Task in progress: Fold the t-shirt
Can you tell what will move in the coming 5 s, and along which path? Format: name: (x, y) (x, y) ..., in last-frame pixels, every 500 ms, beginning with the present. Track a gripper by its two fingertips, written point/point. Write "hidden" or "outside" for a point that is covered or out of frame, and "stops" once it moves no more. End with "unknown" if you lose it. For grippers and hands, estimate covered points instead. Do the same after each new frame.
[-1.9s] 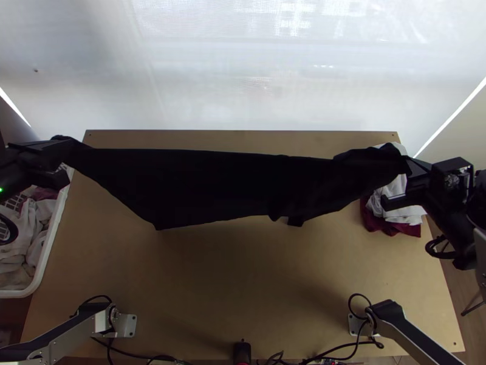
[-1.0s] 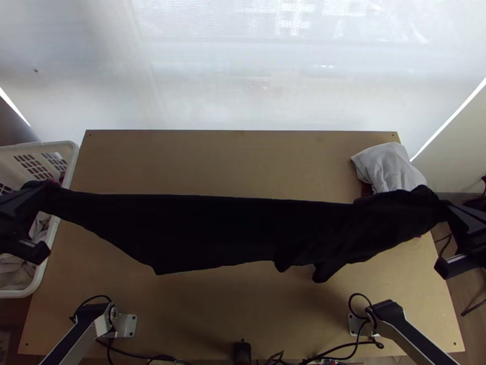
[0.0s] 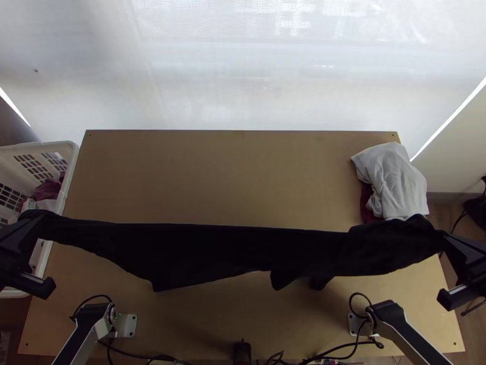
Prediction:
black t-shirt: (238, 252) (223, 253) (213, 224) (226, 216) (232, 211) (238, 209) (240, 213) (243, 217) (243, 217) stops
robot's left gripper: (43, 214)/(43, 214) (45, 212)/(45, 212) (71, 160)/(71, 160) (115, 145)/(115, 145) (136, 141)/(136, 141) (145, 148)/(145, 148) (160, 167)/(160, 167) (160, 182)/(160, 182) (156, 189)/(156, 189) (155, 195)/(155, 195) (156, 207)/(156, 207)
robot's right gripper: (437, 231)/(437, 231) (407, 233)/(407, 233) (365, 201)/(365, 201) (345, 174)/(345, 174) (333, 155)/(333, 155) (329, 152)/(329, 152) (330, 159)/(330, 159) (332, 169)/(332, 169) (338, 172)/(338, 172) (340, 177)/(340, 177) (338, 192)/(338, 192)

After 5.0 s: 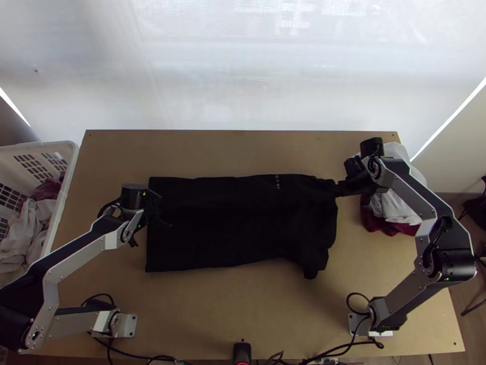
robot's left gripper: (156, 207)/(156, 207) (146, 206)/(165, 219) (127, 196)/(150, 208) (124, 193)/(149, 204) (150, 232)/(167, 255) (166, 246)/(173, 273) (167, 254)/(171, 281) (166, 253)/(170, 279) (165, 246)/(170, 270) (167, 254)/(169, 274) (167, 265)/(167, 265)
robot's right gripper: (338, 192)/(338, 192) (333, 198)/(341, 197) (334, 192)/(357, 189) (334, 193)/(359, 187) (326, 245)/(347, 227) (319, 278)/(333, 253) (308, 279)/(320, 253) (299, 282)/(311, 257) (296, 275)/(309, 252) (297, 273)/(308, 253) (302, 258)/(303, 257)

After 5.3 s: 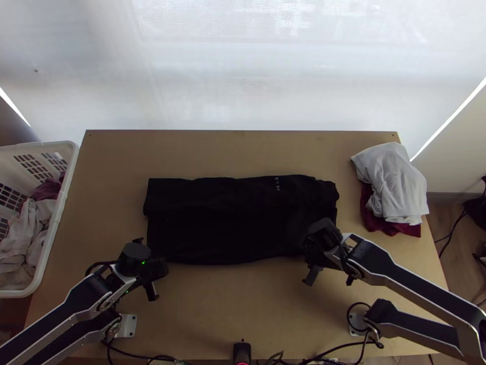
black t-shirt: (241, 219) (241, 213) (241, 206) (241, 203) stops
robot's left gripper: (165, 260)/(165, 260) (159, 236)/(159, 236) (161, 214)/(161, 214) (163, 206)/(163, 206) (161, 200)/(161, 200) (169, 196)/(169, 196) (164, 186)/(177, 206) (145, 169)/(160, 189) (129, 149)/(148, 169) (152, 168)/(170, 190) (167, 178)/(172, 183)
robot's right gripper: (303, 254)/(304, 253) (309, 240)/(309, 240) (304, 221)/(304, 221) (302, 202)/(302, 202) (300, 191)/(300, 191) (298, 188)/(299, 187) (295, 196)/(306, 183) (302, 181)/(319, 166) (312, 166)/(332, 151) (289, 191)/(307, 171) (272, 194)/(274, 191)

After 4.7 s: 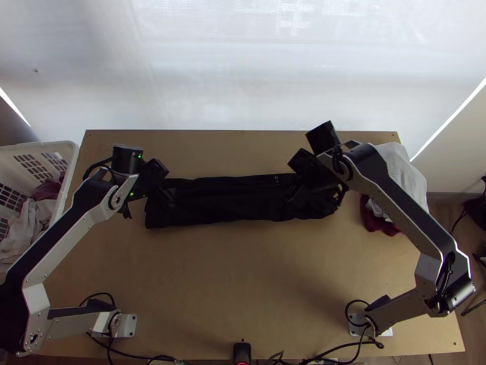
robot's left gripper: (157, 172)/(174, 192) (169, 182)/(169, 182) (170, 193)/(170, 193) (169, 201)/(169, 201) (168, 201)/(168, 201) (153, 191)/(169, 202) (144, 185)/(162, 202) (142, 190)/(160, 208) (147, 195)/(163, 215) (149, 210)/(163, 232) (157, 211)/(167, 233)
robot's right gripper: (283, 198)/(297, 180) (263, 199)/(264, 199) (262, 204)/(262, 204) (290, 202)/(290, 202) (319, 198)/(319, 198) (304, 200)/(316, 187) (286, 209)/(300, 191) (274, 217)/(287, 198) (272, 220)/(284, 201) (274, 216)/(287, 197) (279, 198)/(294, 182)

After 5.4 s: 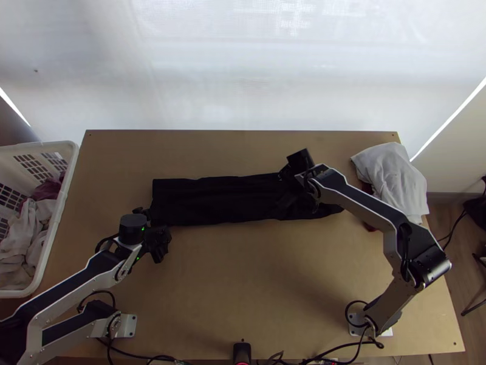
black t-shirt: (247, 198) (247, 198) (247, 198) (247, 197) (252, 198) (270, 199) (285, 200) (290, 198) (292, 198) stops
robot's left gripper: (160, 212)/(168, 235) (157, 205)/(166, 226) (159, 204)/(165, 219) (163, 205)/(164, 206) (182, 203)/(182, 204) (216, 200)/(216, 201) (251, 194)/(251, 195) (275, 199)/(275, 200) (275, 197)/(275, 198) (276, 195)/(276, 195) (292, 195)/(292, 196)
robot's right gripper: (280, 195)/(296, 180) (282, 193)/(297, 179) (284, 192)/(298, 180) (289, 192)/(289, 192) (288, 199)/(289, 198) (287, 201)/(288, 201) (291, 199)/(292, 199) (299, 192)/(299, 192) (309, 184)/(309, 184) (298, 200)/(298, 200) (288, 203)/(301, 195)

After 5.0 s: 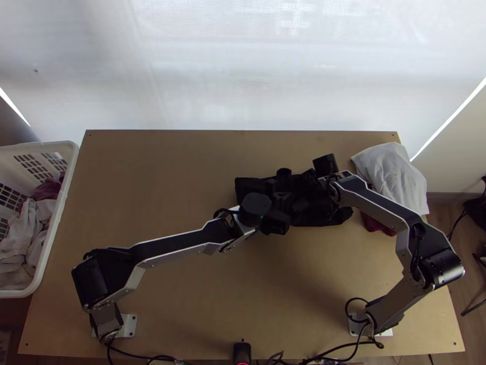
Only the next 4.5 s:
black t-shirt: (294, 200) (295, 200) (296, 200) (301, 199) (302, 200) (305, 201) stops
robot's left gripper: (292, 195)/(292, 196) (295, 194)/(295, 195) (302, 193)/(302, 194) (322, 193)/(322, 194) (329, 197)/(329, 198) (341, 206)/(341, 207) (346, 197)/(344, 221) (342, 160)/(344, 186) (310, 151)/(318, 176) (280, 172)/(280, 172)
robot's right gripper: (288, 203)/(301, 195) (292, 201)/(313, 190) (307, 197)/(328, 186) (328, 193)/(352, 185) (337, 192)/(361, 185) (343, 191)/(368, 185) (349, 191)/(374, 186) (349, 192)/(375, 187) (343, 192)/(358, 188) (323, 192)/(323, 192)

